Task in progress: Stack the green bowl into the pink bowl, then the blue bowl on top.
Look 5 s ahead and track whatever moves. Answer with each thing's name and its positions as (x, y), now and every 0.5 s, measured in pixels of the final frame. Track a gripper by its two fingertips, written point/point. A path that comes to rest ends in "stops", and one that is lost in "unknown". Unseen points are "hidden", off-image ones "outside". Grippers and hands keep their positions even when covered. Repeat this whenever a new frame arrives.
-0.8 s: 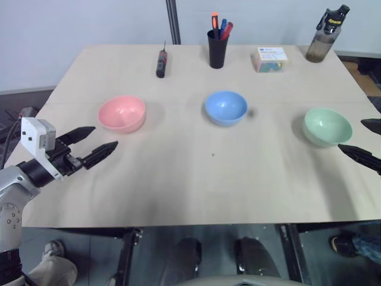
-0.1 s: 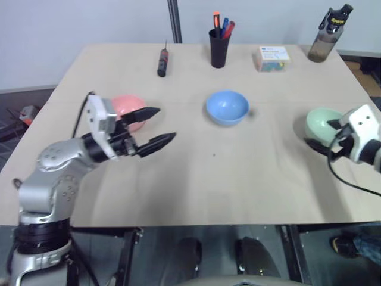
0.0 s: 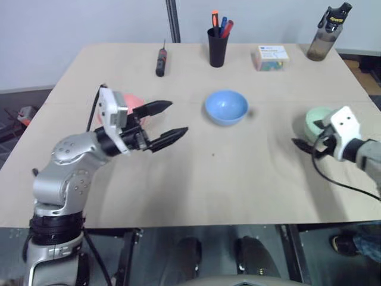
pink bowl: (122, 114) (125, 113) (118, 110) (135, 114) (191, 134) (228, 151) stops
green bowl: (327, 127) (327, 127) (327, 127) (327, 127) (327, 127) (327, 127) (327, 127) (330, 127) (292, 112) (248, 126) (229, 149)
left gripper: (173, 102)/(188, 127) (102, 104)/(143, 123) (117, 113)/(136, 125) (143, 126)/(148, 133) (186, 148)/(186, 156) (210, 156)/(208, 168) (198, 124)/(205, 148) (191, 113)/(200, 144) (180, 108)/(192, 136) (173, 103)/(187, 129) (170, 102)/(185, 127)
right gripper: (313, 122)/(292, 139) (261, 113)/(246, 143) (254, 112)/(241, 144) (258, 113)/(243, 145) (272, 117)/(254, 147) (285, 120)/(265, 146) (304, 125)/(285, 136) (311, 129)/(300, 134) (279, 122)/(270, 128) (244, 125)/(233, 144) (237, 116)/(229, 146)

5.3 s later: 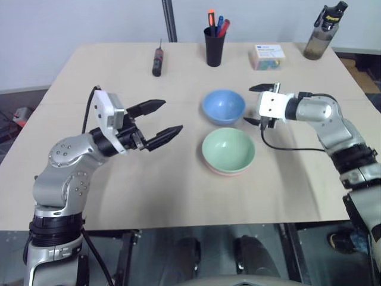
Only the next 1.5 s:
blue bowl: (223, 107) (225, 99) (230, 88) (235, 77)
left gripper: (166, 101)/(183, 126) (162, 103)/(180, 127) (159, 103)/(178, 127) (158, 104)/(177, 127)
right gripper: (249, 89)/(243, 118) (243, 96)/(241, 116) (240, 101)/(238, 112) (242, 102)/(238, 109)

